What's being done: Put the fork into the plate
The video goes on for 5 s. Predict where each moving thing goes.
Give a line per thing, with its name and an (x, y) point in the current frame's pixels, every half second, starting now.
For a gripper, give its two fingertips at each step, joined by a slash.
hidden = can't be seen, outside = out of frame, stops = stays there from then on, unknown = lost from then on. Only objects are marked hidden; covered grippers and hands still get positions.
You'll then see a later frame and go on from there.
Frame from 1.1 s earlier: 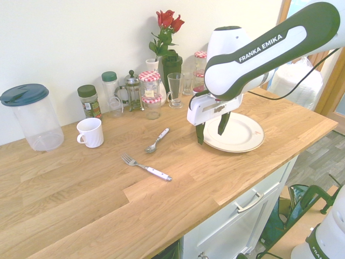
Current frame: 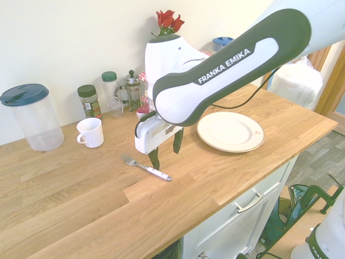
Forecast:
fork with white handle: (147, 168) (147, 168) (147, 168) (147, 168) (147, 168) (147, 168) (147, 159) (166, 142) (195, 131) (210, 128) (214, 128)
white robot gripper with dark fingers: (157, 170)/(176, 153) (150, 177)/(168, 160) (151, 181)/(168, 163) (153, 183)/(169, 166) (157, 179)/(166, 169) (158, 177)/(163, 171) (156, 169)/(161, 163) (175, 153)/(180, 148) (203, 141)/(208, 137) (217, 137)/(222, 134) (220, 138)/(225, 134)

